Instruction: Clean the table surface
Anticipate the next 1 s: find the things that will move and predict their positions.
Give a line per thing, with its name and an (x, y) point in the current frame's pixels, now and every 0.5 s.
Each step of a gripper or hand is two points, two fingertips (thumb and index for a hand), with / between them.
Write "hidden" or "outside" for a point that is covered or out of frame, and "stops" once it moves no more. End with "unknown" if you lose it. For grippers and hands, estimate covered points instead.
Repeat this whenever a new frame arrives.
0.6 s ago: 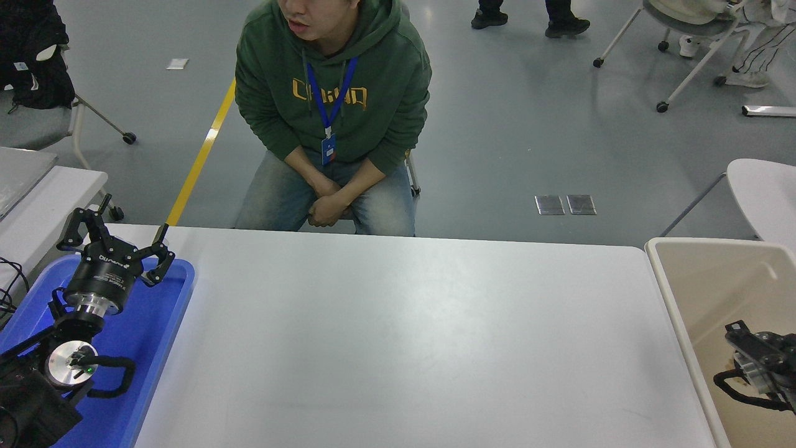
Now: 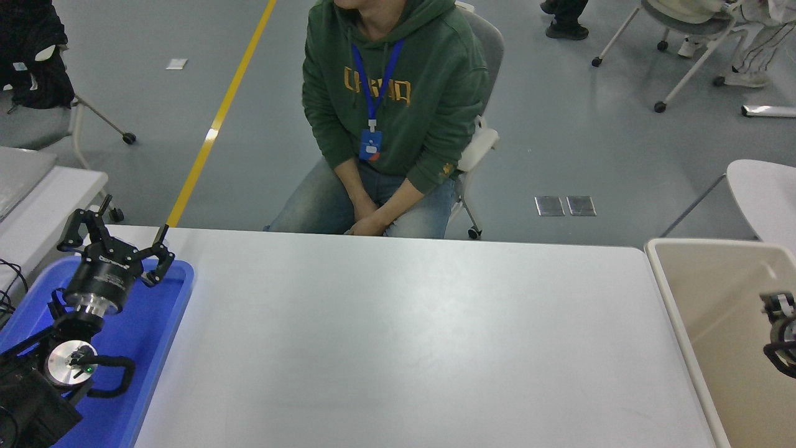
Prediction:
left hand: (378, 215)/(378, 233) (401, 217)/(398, 234) (424, 217)/(420, 234)
right hand: (347, 231)/(348, 241) (381, 224)/(381, 235) (405, 223)/(406, 233)
robot's right gripper: (768, 303)/(787, 356) (686, 207)/(680, 256) (584, 167)/(558, 212)

